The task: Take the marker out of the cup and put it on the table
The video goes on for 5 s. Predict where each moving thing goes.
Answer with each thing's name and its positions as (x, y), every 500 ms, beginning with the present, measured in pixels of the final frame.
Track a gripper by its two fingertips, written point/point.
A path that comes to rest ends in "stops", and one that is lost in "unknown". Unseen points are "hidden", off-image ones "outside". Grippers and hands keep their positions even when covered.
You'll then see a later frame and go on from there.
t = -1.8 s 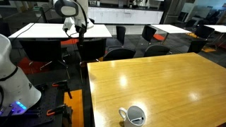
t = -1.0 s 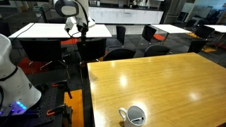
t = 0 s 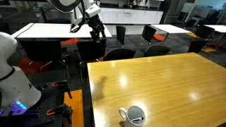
gripper: (101, 45)/(105, 38) (105, 49)/(111, 40) (107, 58)/(115, 48) (110, 69)/(118, 59) (112, 79)/(118, 67) (116, 88)/(120, 74) (118, 96)/(121, 80) (118, 97)/(122, 82) (122, 102)/(125, 85) (127, 112)/(129, 95) (128, 112)/(129, 99)

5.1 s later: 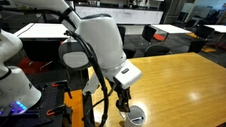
gripper: (128, 111)/(129, 99) (129, 114)/(129, 103) (134, 116)/(133, 107) (138, 119)/(137, 110) (139, 119)/(138, 111) (137, 121)/(136, 113) (136, 122)/(135, 114) (137, 123)/(136, 115) (139, 123)/(138, 115) (140, 120)/(139, 118) (141, 121)/(140, 119)

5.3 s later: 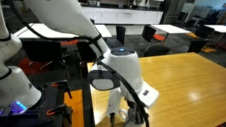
black and white marker: hidden (138, 116) (140, 114) (137, 101) (133, 87) (124, 77) (116, 77) (111, 78) (108, 80) (110, 86) (113, 94)
gripper: (141, 121)/(141, 119) (141, 115)/(140, 113) (144, 112)/(144, 110) (145, 100)/(145, 97) (139, 83)/(138, 82) (128, 73)/(127, 72) (120, 73)/(119, 72) (115, 75)/(115, 74) (113, 77)/(112, 76) (113, 79)/(111, 76) (113, 81)/(110, 73)

